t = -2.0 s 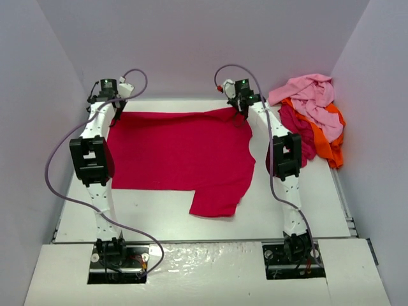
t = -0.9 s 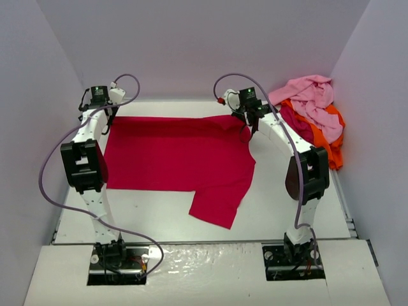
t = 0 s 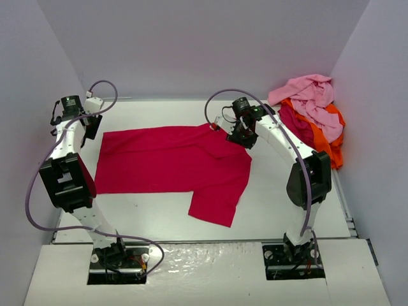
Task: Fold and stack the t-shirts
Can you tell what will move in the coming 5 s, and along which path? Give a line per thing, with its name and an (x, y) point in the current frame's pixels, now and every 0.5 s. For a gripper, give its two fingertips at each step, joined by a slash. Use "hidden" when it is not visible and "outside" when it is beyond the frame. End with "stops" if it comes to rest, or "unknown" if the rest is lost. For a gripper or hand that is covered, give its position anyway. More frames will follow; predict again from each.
crimson t-shirt: (180, 165) (180, 165) (180, 165) (180, 165) (180, 165) (188, 153) (194, 150) stops
left gripper: (86, 137)/(93, 139) (91, 125)/(100, 126) (102, 136)/(113, 139) (108, 139)/(117, 142) (114, 141)/(122, 145) (123, 131)/(130, 135) (132, 129)/(139, 133) (127, 137)/(135, 142) (118, 153)/(128, 159) (113, 172)/(120, 180) (110, 175)/(114, 181)
right gripper: (228, 139)/(250, 149) (220, 115)/(239, 124) (227, 131)/(245, 142) (222, 135)/(239, 144) (217, 139)/(232, 147) (227, 127)/(241, 134) (232, 124)/(246, 132) (232, 131)/(250, 141) (231, 144)/(253, 155) (235, 154)/(256, 167) (235, 158)/(258, 171)

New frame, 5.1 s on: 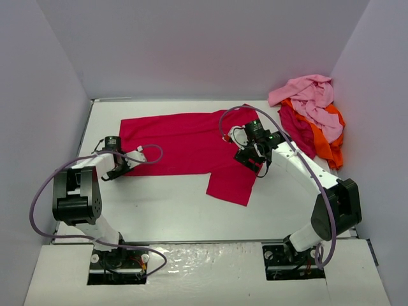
left gripper: (109, 175)/(113, 180) (111, 177)/(114, 181) (112, 178)/(114, 181) (114, 178)/(116, 180) (114, 178)/(116, 180) (114, 178)/(116, 180) (114, 178)/(116, 180) (114, 178)/(116, 180) (114, 178)/(116, 180) (112, 181)/(114, 183) (108, 188)/(110, 190)
right gripper: (235, 159)/(258, 171) (235, 159)/(257, 173) (234, 160)/(257, 174) (231, 176)/(254, 189) (221, 201)/(248, 209) (222, 202)/(248, 209) (220, 204)/(247, 210) (222, 204)/(245, 208) (230, 202)/(240, 204) (239, 183)/(243, 184) (250, 173)/(253, 175)

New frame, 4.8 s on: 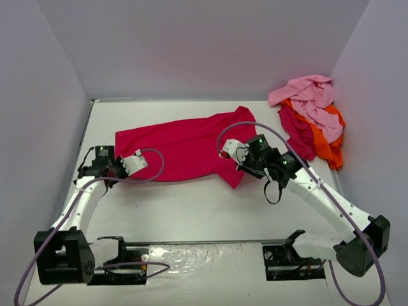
crimson t-shirt: (191, 150) (189, 155) (188, 152) (188, 149) (187, 146) (187, 146) (187, 146) (187, 146) (187, 146) (185, 149) (183, 158)
left gripper: (110, 183)/(112, 185) (105, 191)/(107, 193) (99, 175)/(101, 177) (103, 155)/(105, 157) (107, 136)/(111, 139) (110, 128)/(117, 132) (112, 138)/(120, 143) (116, 146)/(124, 150) (118, 150)/(125, 153) (121, 162)/(127, 167) (130, 181)/(135, 186)
right gripper: (244, 170)/(247, 171) (256, 177)/(259, 179) (254, 168)/(258, 170) (244, 140)/(248, 142) (238, 119)/(245, 118) (244, 113)/(260, 109) (236, 125)/(253, 129) (224, 138)/(242, 147) (224, 139)/(240, 148) (226, 131)/(240, 139) (220, 128)/(233, 134)

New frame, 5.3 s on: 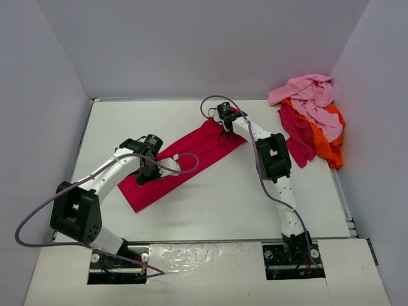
crimson t-shirt: (186, 160) (187, 159) (187, 159) (187, 159) (187, 159) (187, 159) (188, 160) (193, 163) (197, 165) (201, 168) (199, 169)
left gripper: (136, 180)/(140, 185) (126, 170)/(131, 175) (123, 171)/(128, 176) (121, 171)/(126, 176) (119, 166)/(124, 170) (126, 178)/(132, 182) (127, 182)/(132, 186) (138, 181)/(143, 185) (149, 180)/(154, 185) (155, 178)/(160, 183) (137, 168)/(144, 172)
right gripper: (223, 128)/(236, 134) (230, 117)/(244, 124) (207, 124)/(224, 135) (202, 141)/(218, 152) (199, 142)/(217, 154) (194, 152)/(216, 163) (189, 160)/(216, 168) (182, 176)/(209, 181) (175, 192)/(203, 193) (169, 204)/(197, 202) (162, 210)/(188, 207)

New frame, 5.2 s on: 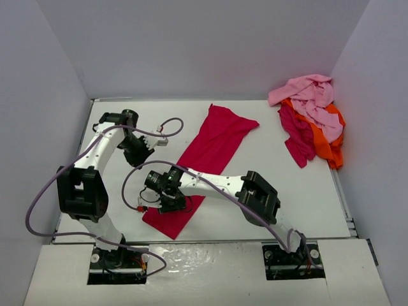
crimson t-shirt: (199, 170) (204, 171) (221, 175) (221, 175) (221, 175) (221, 175) (220, 169) (219, 163) (219, 158) stops
left gripper: (131, 164)/(138, 168) (133, 168)/(141, 172) (135, 167)/(143, 171) (136, 161)/(145, 164) (136, 158)/(145, 161) (136, 158)/(145, 161) (143, 161)/(152, 164) (150, 164)/(158, 167) (157, 173)/(166, 175) (173, 199)/(180, 202) (198, 202)/(205, 205)
right gripper: (160, 212)/(185, 208) (165, 219)/(190, 215) (200, 229)/(228, 224) (181, 192)/(211, 190) (197, 157)/(221, 159) (201, 147)/(221, 150) (204, 141)/(225, 147) (208, 135)/(229, 145) (218, 136)/(239, 149) (249, 152)/(268, 171) (265, 136)/(279, 160)

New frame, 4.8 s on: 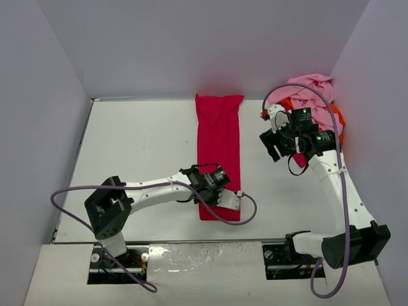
crimson t-shirt: (219, 158) (219, 158) (219, 158) (219, 158) (219, 158) (219, 158) (219, 158) (219, 158) (215, 168) (219, 178) (219, 166)
left gripper: (195, 201)/(201, 205) (205, 204)/(212, 207) (208, 212)/(217, 215) (211, 216)/(225, 220) (209, 226)/(237, 231) (210, 228)/(237, 235) (213, 224)/(232, 229) (217, 219)/(221, 220) (212, 224)/(215, 226) (219, 224)/(222, 226) (217, 171)/(221, 173)
right gripper: (262, 138)/(276, 161) (272, 133)/(284, 157) (274, 133)/(285, 158) (273, 136)/(284, 162) (272, 140)/(284, 165) (272, 142)/(283, 167) (271, 144)/(283, 168) (270, 147)/(282, 171) (271, 147)/(283, 171) (270, 145)/(284, 169) (267, 140)/(281, 163)

